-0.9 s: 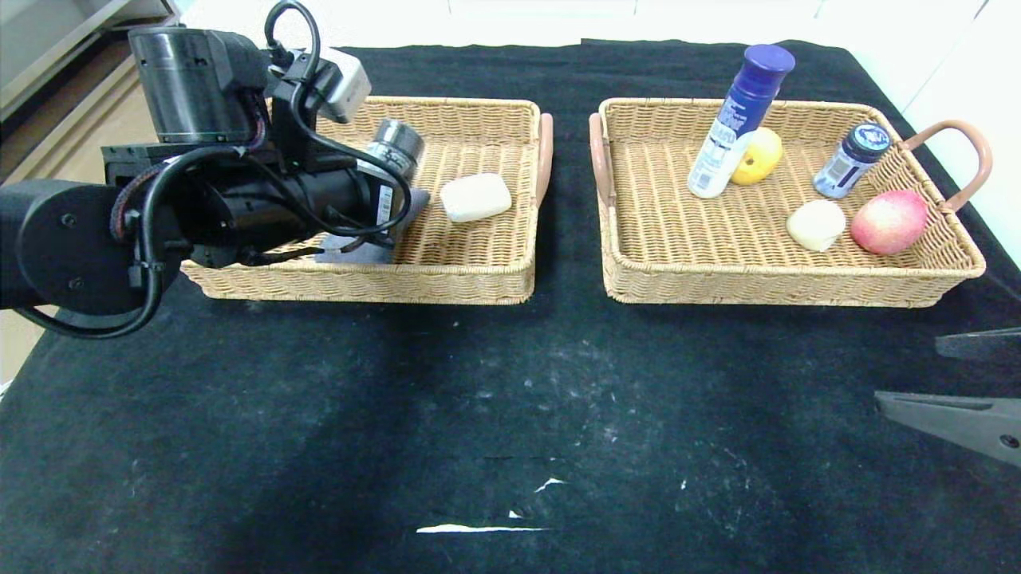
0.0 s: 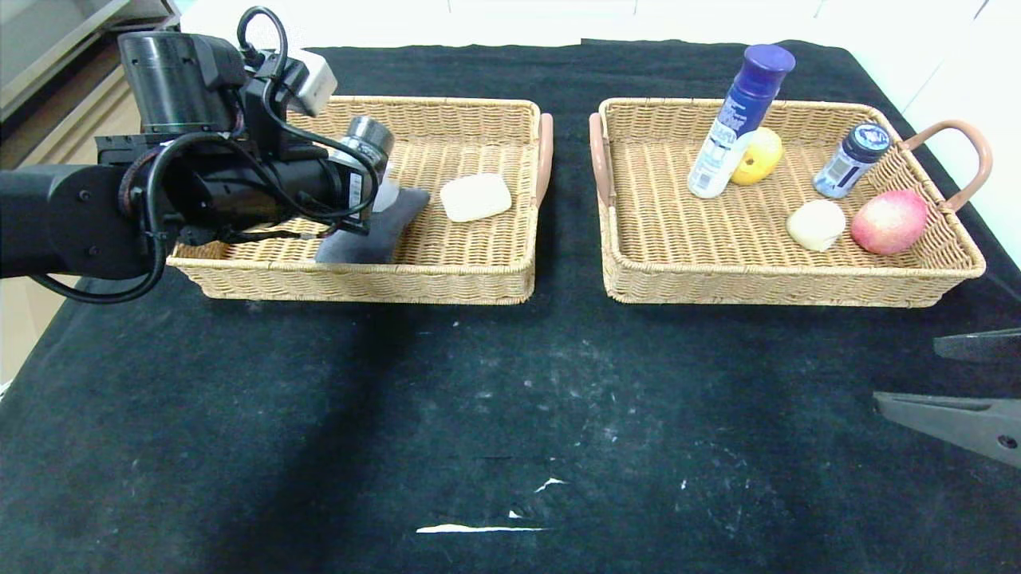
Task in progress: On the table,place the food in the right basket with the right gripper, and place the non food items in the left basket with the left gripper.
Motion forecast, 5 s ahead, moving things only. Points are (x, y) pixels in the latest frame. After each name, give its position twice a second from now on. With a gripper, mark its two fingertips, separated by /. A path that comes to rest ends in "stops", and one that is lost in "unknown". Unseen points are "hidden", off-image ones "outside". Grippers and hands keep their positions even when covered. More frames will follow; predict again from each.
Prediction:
black tube with grey cap: (353, 175) (362, 186) (371, 196) (394, 212) stops
left gripper: (378, 183)/(335, 169) (387, 184)/(330, 163) (396, 185)/(325, 157) (398, 183)/(326, 156) (378, 213)/(297, 181) (302, 294)/(194, 250) (195, 427)/(81, 364) outside outside outside outside
right gripper: (873, 397)/(933, 343) (873, 396)/(934, 343) (874, 396)/(935, 343) (876, 396)/(937, 341) (880, 396)/(942, 342) (907, 388)/(971, 340) (995, 392)/(1015, 342) outside outside outside outside

